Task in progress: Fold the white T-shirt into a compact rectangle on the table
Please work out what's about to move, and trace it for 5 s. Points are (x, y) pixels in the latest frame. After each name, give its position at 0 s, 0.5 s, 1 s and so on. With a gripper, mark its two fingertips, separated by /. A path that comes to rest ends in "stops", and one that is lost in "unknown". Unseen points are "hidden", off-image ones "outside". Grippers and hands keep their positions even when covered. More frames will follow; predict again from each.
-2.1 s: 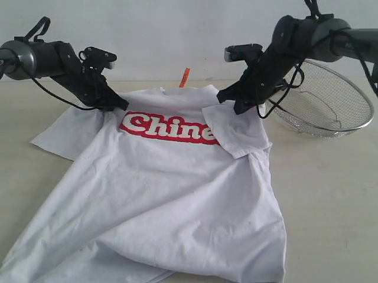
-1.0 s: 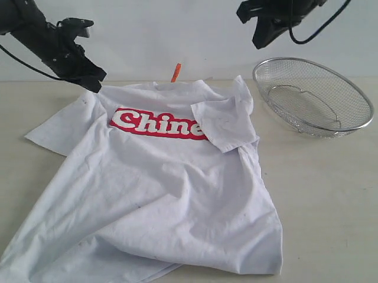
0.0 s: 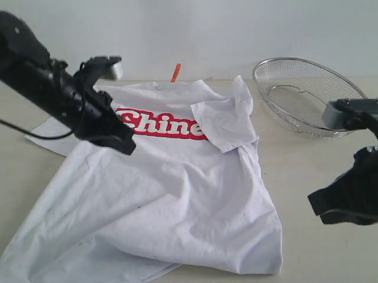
white T-shirt with red lettering: (157, 184) (157, 184) (157, 184) (156, 184) (153, 186) (149, 189) (143, 186) (143, 189) (146, 195) stops
robot's left gripper: (132, 152)/(134, 153) (134, 183)/(135, 184) (128, 188)/(144, 193) (132, 184)/(134, 185) stops
robot's right gripper: (320, 215)/(320, 215) (278, 260)/(306, 255) (258, 258)/(286, 256) (241, 248)/(266, 246) (215, 282)/(234, 280) outside (179, 240)/(180, 241) (198, 232)/(198, 232) (235, 275)/(236, 275) (226, 255)/(268, 249) (254, 192)/(264, 189)

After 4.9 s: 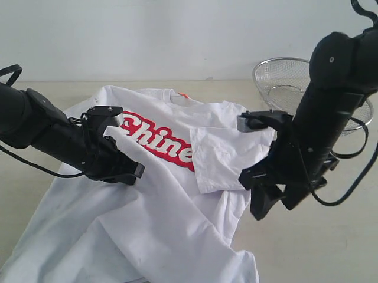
white T-shirt with red lettering: (146, 195) (146, 195) (147, 194) (151, 192) (155, 189) (159, 186) stops
robot's left gripper: (133, 182)/(135, 183) (133, 182)/(135, 183) (133, 183)/(135, 183) (133, 183)/(135, 183) (119, 161)/(121, 162) (66, 214)/(68, 214) (82, 265)/(84, 266) (74, 278)/(76, 279) outside outside outside
robot's right gripper: (253, 216)/(281, 208) (234, 142)/(234, 142) (238, 147)/(239, 147) (238, 116)/(239, 116) (238, 107)/(238, 107) (245, 63)/(245, 63) (251, 110)/(252, 110) (257, 208)/(257, 208) (254, 233)/(255, 233) (259, 233)/(259, 233) (273, 206)/(273, 206)

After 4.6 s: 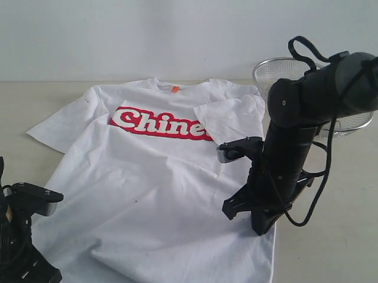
white T-shirt with red lettering: (158, 187) (158, 187) (158, 188) (158, 188) (162, 192) (173, 196) stops
robot's left gripper: outside outside outside (27, 270)/(30, 271) (33, 263)/(35, 264) outside (60, 255)/(62, 256) (79, 163)/(81, 164) (23, 131)/(26, 130) (3, 122)/(5, 121) (13, 134)/(15, 132)
robot's right gripper: (261, 231)/(261, 231) (273, 205)/(273, 205) (224, 235)/(224, 235) (242, 274)/(243, 274) outside outside (307, 235)/(308, 235) (297, 96)/(297, 96) (226, 120)/(226, 120) (213, 129)/(213, 129) (226, 134)/(226, 134)

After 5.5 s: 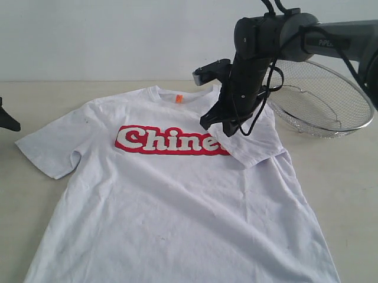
white T-shirt with red lettering: (175, 196) (175, 196) (176, 196) (178, 195) (180, 196) (183, 196) stops
wire mesh basket: (314, 98) (314, 98) (314, 98) (314, 98) (314, 98) (314, 98) (314, 98) (314, 98) (314, 98) (316, 98) (323, 97)
robot's left gripper: outside/(20, 127) (20, 143)/(42, 127) (48, 145)/(54, 140) (71, 113)/(73, 112) (125, 104)/(127, 104) (137, 138)/(139, 138) (141, 136)/(159, 131) (135, 112)/(138, 111) (108, 121)/(110, 121) (116, 117)/(117, 116) (107, 119)/(108, 118)
robot's right gripper: (227, 134)/(227, 134) (228, 134)/(228, 134) (228, 133)/(228, 133) (228, 134)/(228, 134) (228, 135)/(228, 135) (229, 135)/(229, 135) (228, 135)/(228, 135) (190, 126)/(190, 126) (230, 112)/(230, 112) (249, 116)/(249, 116) (284, 113)/(284, 113)

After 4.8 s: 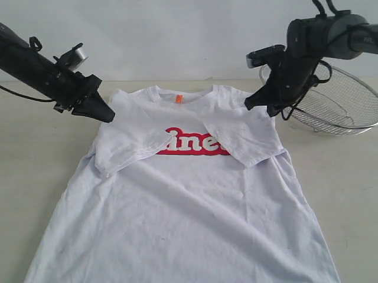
white T-shirt with red lettering: (184, 196) (184, 196) (184, 196) (184, 196) (184, 196) (184, 196) (184, 196) (183, 196) (181, 195) (179, 195) (178, 190)
wire mesh basket: (321, 98) (325, 96) (329, 94) stops
robot's left gripper: (112, 119)/(114, 118) (93, 109)/(94, 108) (24, 162)/(27, 161) outside (15, 259)/(18, 257) (20, 248)/(23, 246) (24, 242)/(26, 241) (26, 240)/(29, 239) stops
robot's right gripper: (272, 115)/(272, 114) (288, 102)/(289, 102) (337, 149)/(337, 149) (347, 243)/(347, 243) outside outside outside outside outside (288, 263)/(288, 263) (277, 221)/(277, 221)

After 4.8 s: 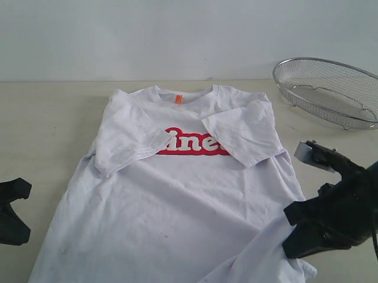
white T-shirt with red lettering: (178, 195) (177, 182) (176, 173) (179, 165) (184, 159) stops
robot's left gripper: (26, 240)/(29, 239) (26, 240)/(29, 239) (26, 240)/(29, 239) (26, 241)/(29, 239) (24, 237)/(27, 236) (23, 238)/(26, 237) (21, 238)/(24, 237) (20, 236)/(23, 235) (33, 221)/(35, 220) (52, 225)/(54, 224) (88, 245)/(92, 244)
robot's right gripper: (285, 252)/(285, 252) (270, 179)/(270, 179) (261, 115)/(261, 115) (248, 91)/(248, 91) (253, 98)/(253, 98) (255, 101)/(255, 101) (244, 99)/(265, 102) (247, 59)/(273, 62) (253, 66)/(253, 66) (245, 91)/(245, 91) (235, 103)/(235, 103)

